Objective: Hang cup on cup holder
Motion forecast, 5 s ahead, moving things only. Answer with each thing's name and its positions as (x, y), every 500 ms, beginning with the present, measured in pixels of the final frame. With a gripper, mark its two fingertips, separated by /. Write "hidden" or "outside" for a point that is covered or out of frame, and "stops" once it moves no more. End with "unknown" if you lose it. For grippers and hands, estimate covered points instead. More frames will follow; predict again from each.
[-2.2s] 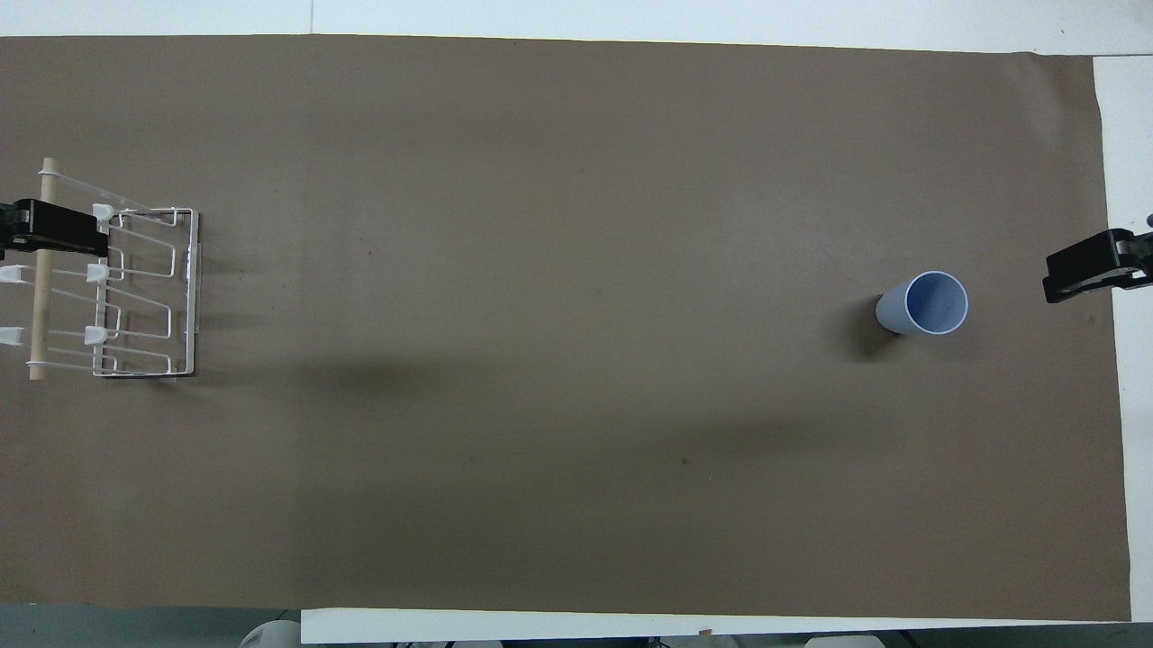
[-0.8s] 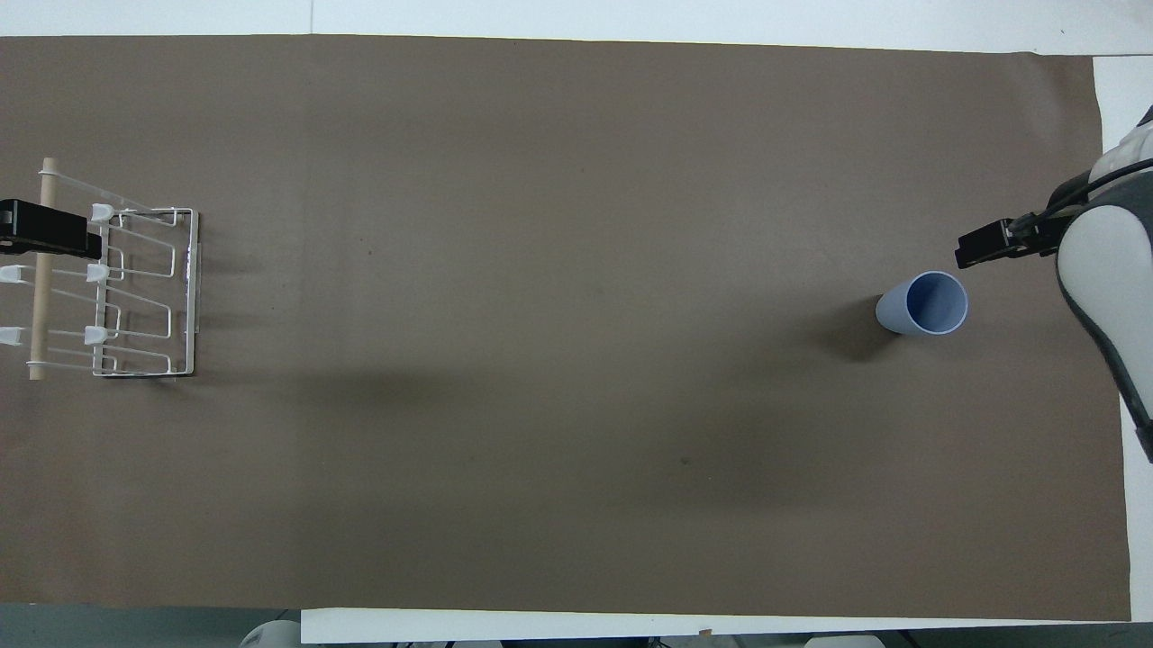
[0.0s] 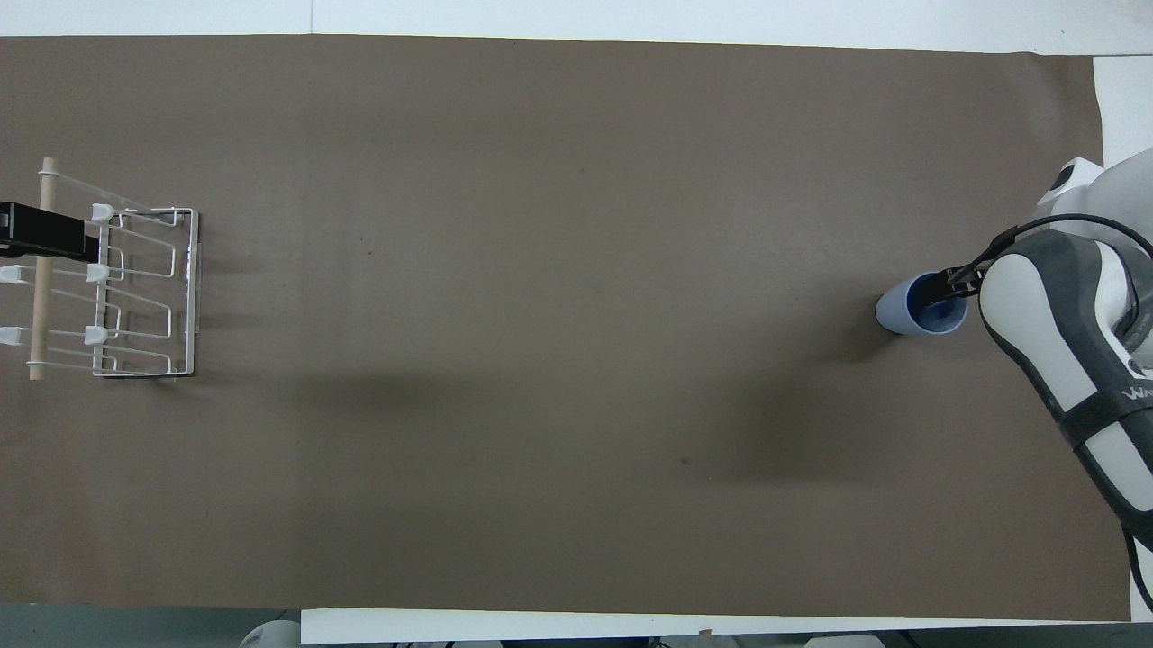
blue plastic cup: (924, 304) (924, 304) (912, 300) (824, 281) (697, 269) (627, 272) (571, 275) (546, 276) stops
robot's left gripper: (83, 249)/outside (83, 249)/outside (84, 249)/outside (82, 250)/outside (86, 262)/outside (160, 272)/(69, 303) (300, 217)/(261, 300) (386, 225)/(377, 318) (457, 237)/(462, 330) (478, 227)/(494, 321) (511, 235)/(528, 325)
robot's right gripper: (991, 282)/(931, 294) (971, 294)/(934, 304) (954, 300)/(951, 301) (852, 276)/(849, 277) (721, 275)/(718, 274) (638, 298)/(637, 297) (586, 297)/(584, 295) (575, 299)/(573, 297) stops

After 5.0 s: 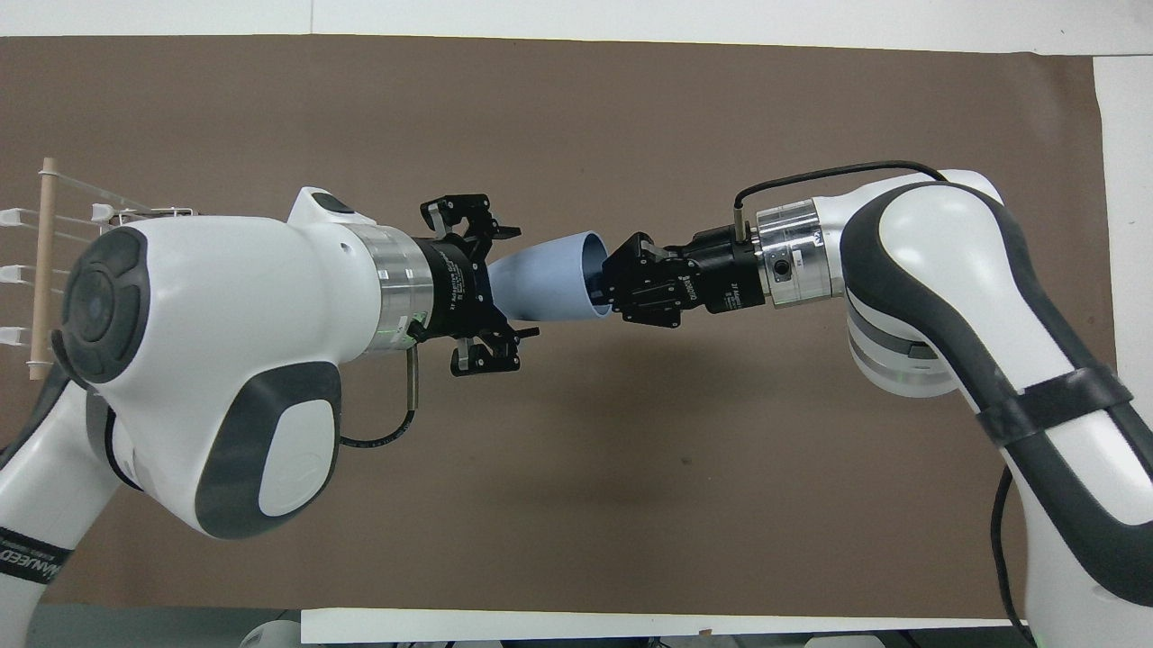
blue plastic cup: (548, 277) (555, 274) (557, 274) (558, 272) (476, 285) (304, 260) hidden hidden hidden (67, 181) (88, 190)
robot's left gripper: (507, 233)/(525, 324) (531, 240)/(546, 311) (534, 241)/(547, 308) (533, 239)/(547, 306) (481, 266)/(488, 332) (272, 236)/(276, 302) (33, 155)/(28, 228) (7, 123)/outside (40, 135)/(12, 191) (57, 153)/(32, 208) (74, 162)/(49, 215)
robot's right gripper: (576, 302)/(574, 300) (578, 296)/(577, 294) (580, 295)/(578, 293) (624, 294)/(605, 272) (810, 266)/(765, 236) (1028, 242)/(940, 239) outside/(1044, 270) (1142, 280)/(1028, 282) (1146, 286)/(1032, 288) stops

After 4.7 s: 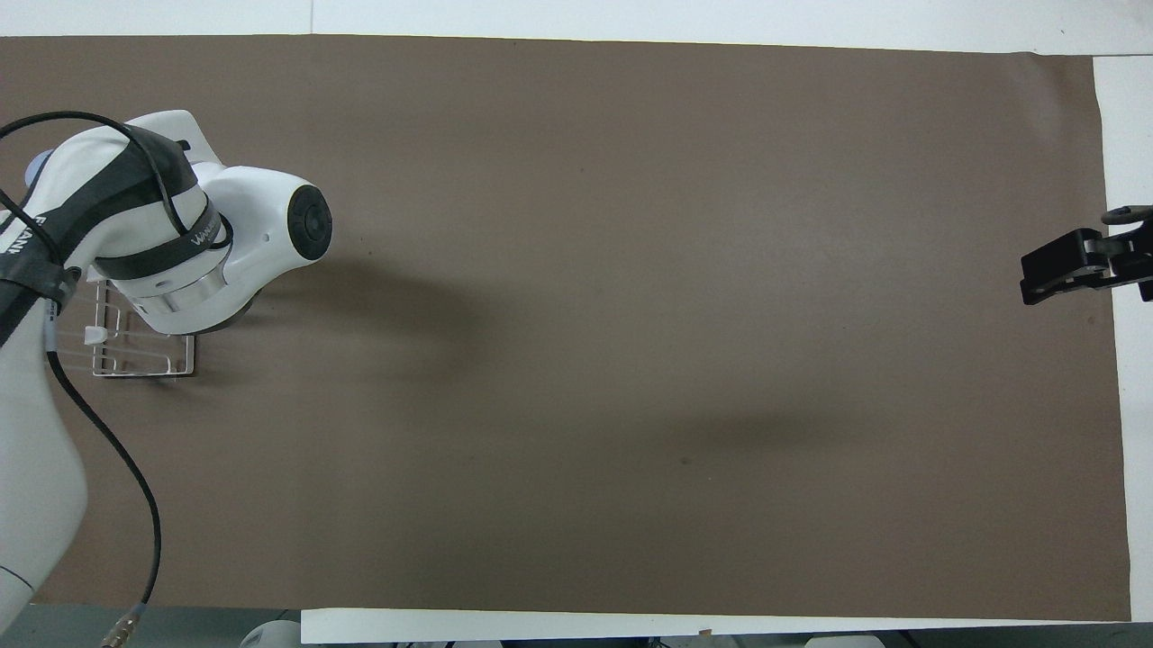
blue plastic cup: (76, 185) (95, 193) hidden hidden hidden (135, 218) stops
robot's left gripper: (64, 156)/(39, 211) (78, 163)/(53, 216) (89, 155)/(54, 221) (97, 145)/(59, 212) (123, 132)/(67, 196) (122, 157)/(36, 203) (108, 208)/(6, 223) (71, 206)/outside (61, 209)/outside (78, 224)/outside (74, 234)/outside

